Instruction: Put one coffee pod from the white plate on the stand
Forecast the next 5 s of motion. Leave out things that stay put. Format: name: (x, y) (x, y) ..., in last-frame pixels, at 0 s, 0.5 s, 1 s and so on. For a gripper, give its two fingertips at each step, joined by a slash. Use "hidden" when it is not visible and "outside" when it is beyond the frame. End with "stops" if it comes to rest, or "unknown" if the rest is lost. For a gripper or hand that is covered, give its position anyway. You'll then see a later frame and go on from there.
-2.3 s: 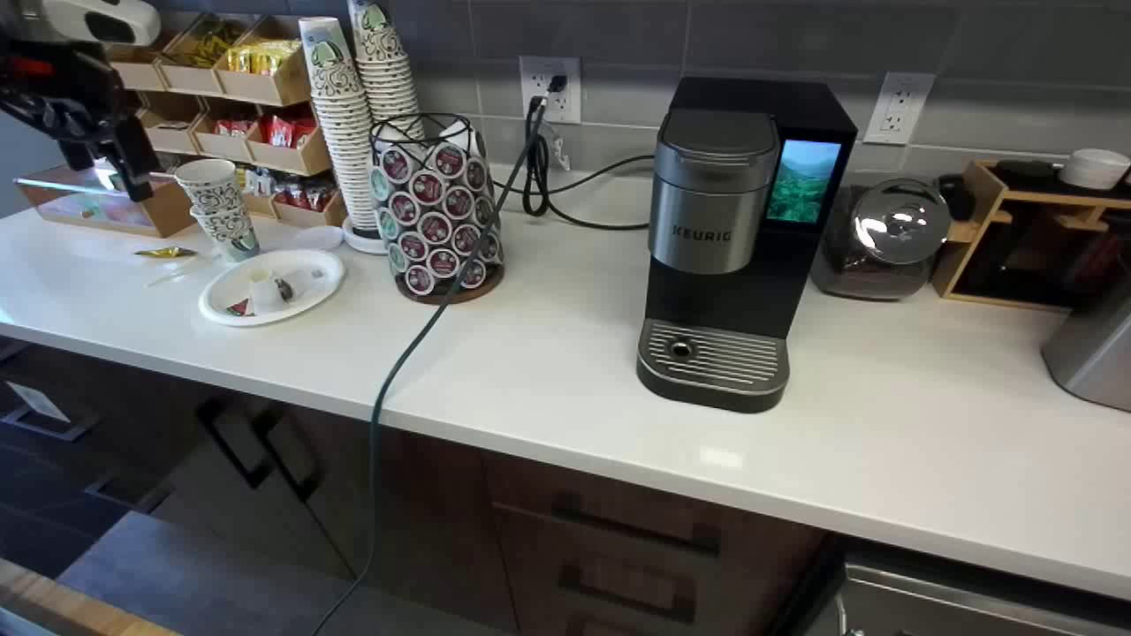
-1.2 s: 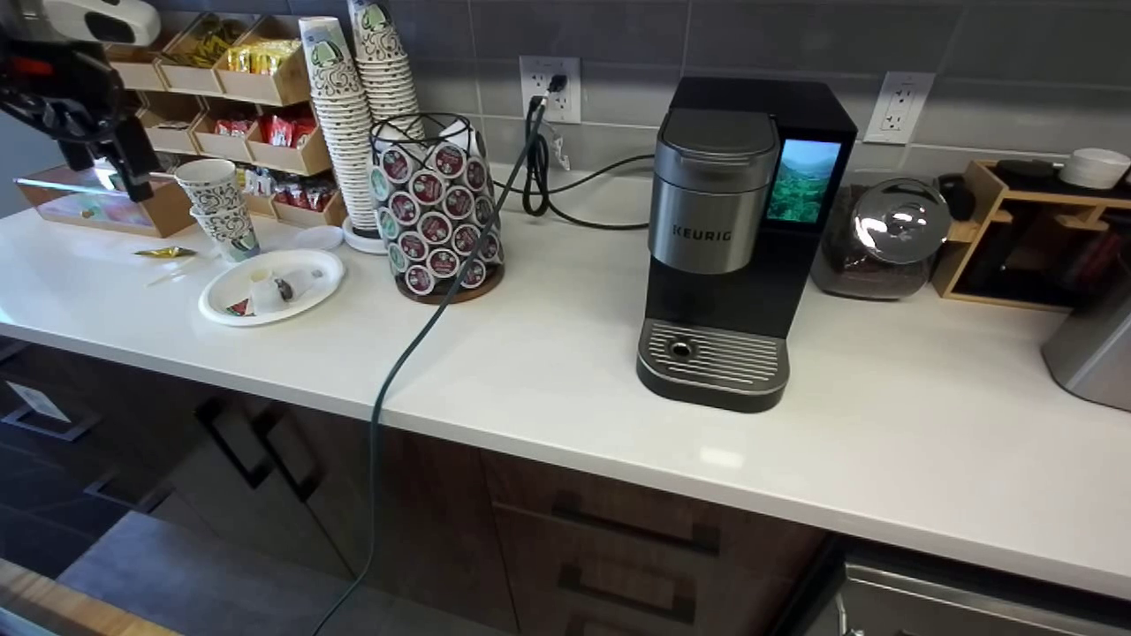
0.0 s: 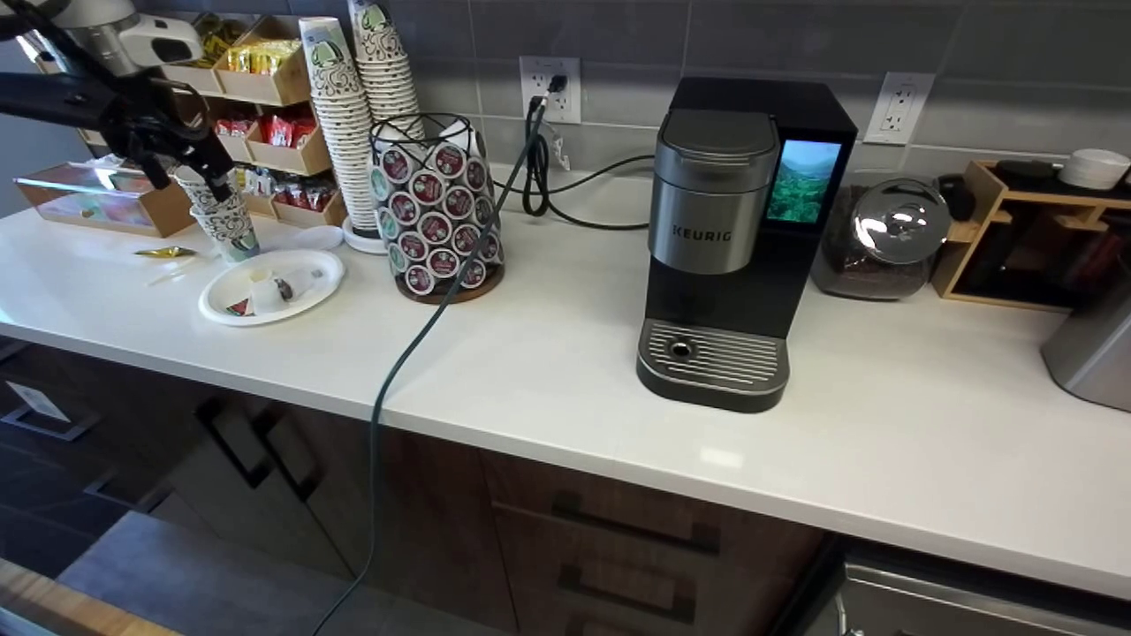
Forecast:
white coffee pod with dark lid: (277, 290) (277, 290) (277, 290) (277, 290) (277, 290) (277, 290) (277, 290) (281, 288) (280, 267) (241, 242) (193, 220)
gripper: (224, 199)/(167, 189) (272, 241)/(220, 239) (293, 259)/(247, 254) (300, 287)/(255, 282) (294, 297)/(249, 289) (302, 295)/(258, 286) (303, 301)/(268, 294) (302, 303)/(274, 298) (301, 289)/(275, 285) (264, 266)/(234, 263) (213, 234)/(178, 229)

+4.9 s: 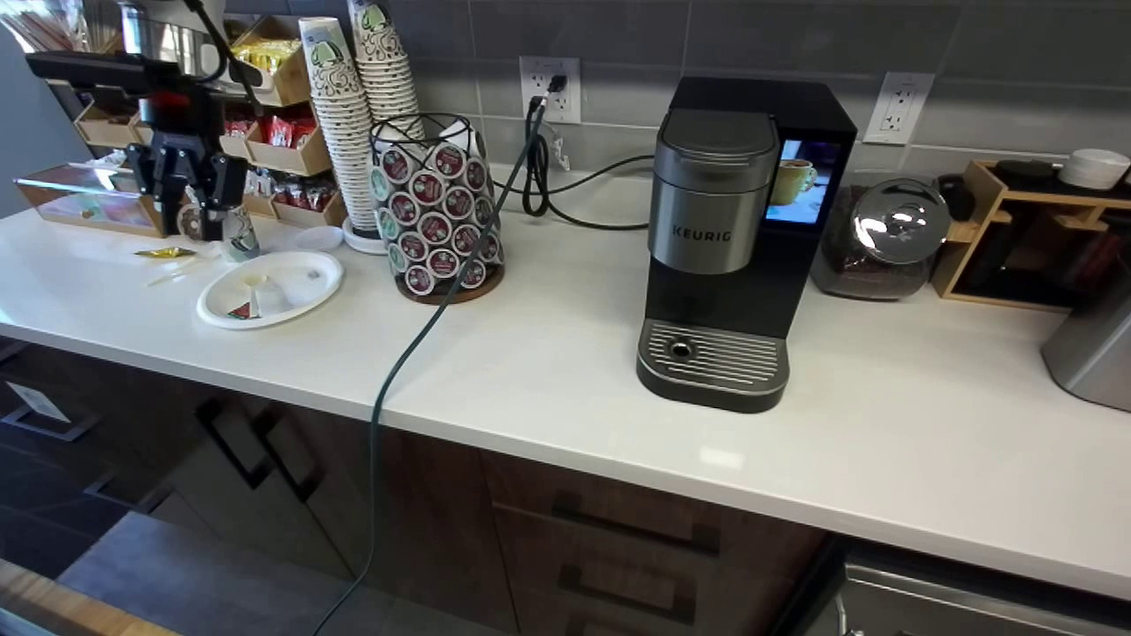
white coffee pod with dark lid: (194, 223) (206, 198) (252, 143) (320, 159) (331, 164) (345, 160) (346, 155) (341, 155) stops
gripper: (214, 241)/(179, 236) (207, 230)/(177, 223) (240, 160)/(224, 153) (317, 179)/(300, 177) (325, 183)/(308, 181) (337, 181)/(322, 178) (337, 173)/(324, 169) (335, 174)/(324, 169) (316, 172)/(308, 168) (316, 170)/(310, 165) (320, 172)/(317, 166)

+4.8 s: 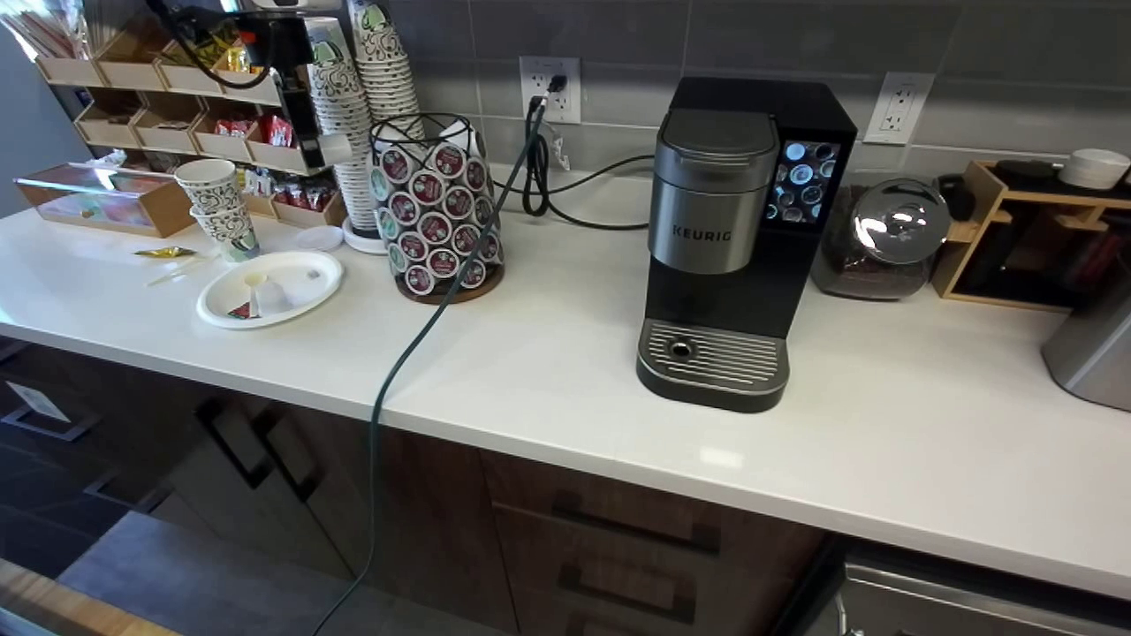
white coffee pod with dark lid: (332, 150) (336, 155) (343, 155) (351, 154) (356, 154) (348, 152) (345, 153) (351, 155) (357, 153) (360, 150) (365, 148)
gripper: (319, 168)/(315, 162) (322, 172)/(320, 166) (329, 170)/(328, 164) (342, 175)/(342, 169) (349, 173)/(349, 168) (335, 169)/(336, 165) (326, 169)/(328, 167) (336, 173)/(338, 171) (342, 170)/(345, 168) stops

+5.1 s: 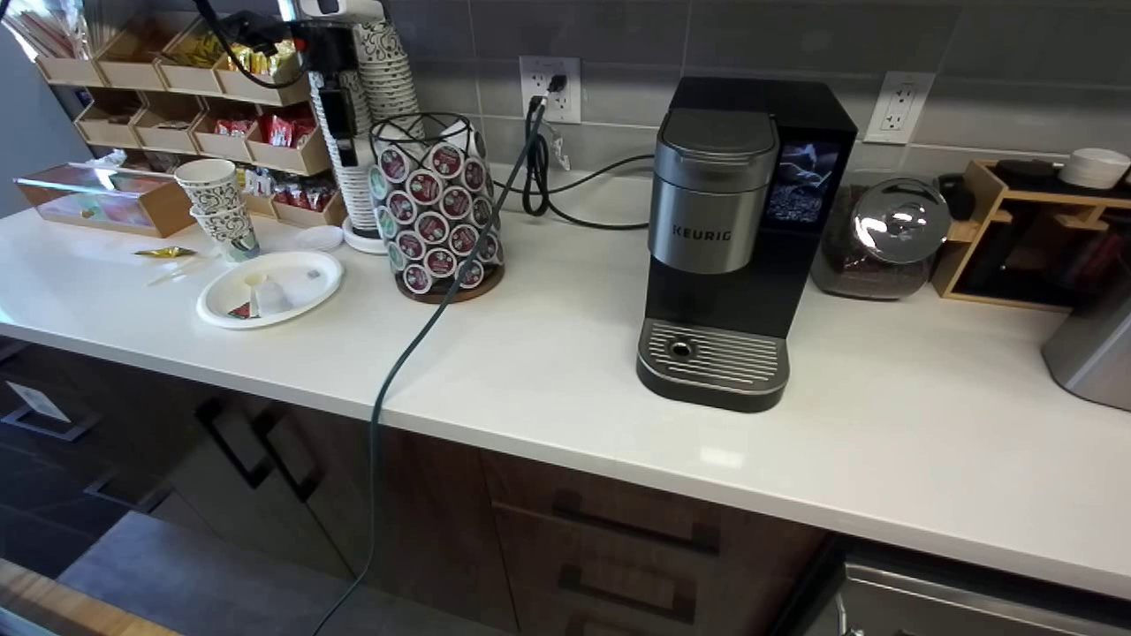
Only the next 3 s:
gripper: (353, 168)/(356, 165) (363, 165)/(365, 162) (366, 164)/(367, 162) (368, 161)/(370, 157) (362, 152)/(362, 148) (325, 166)/(319, 163) (303, 173)/(276, 172)

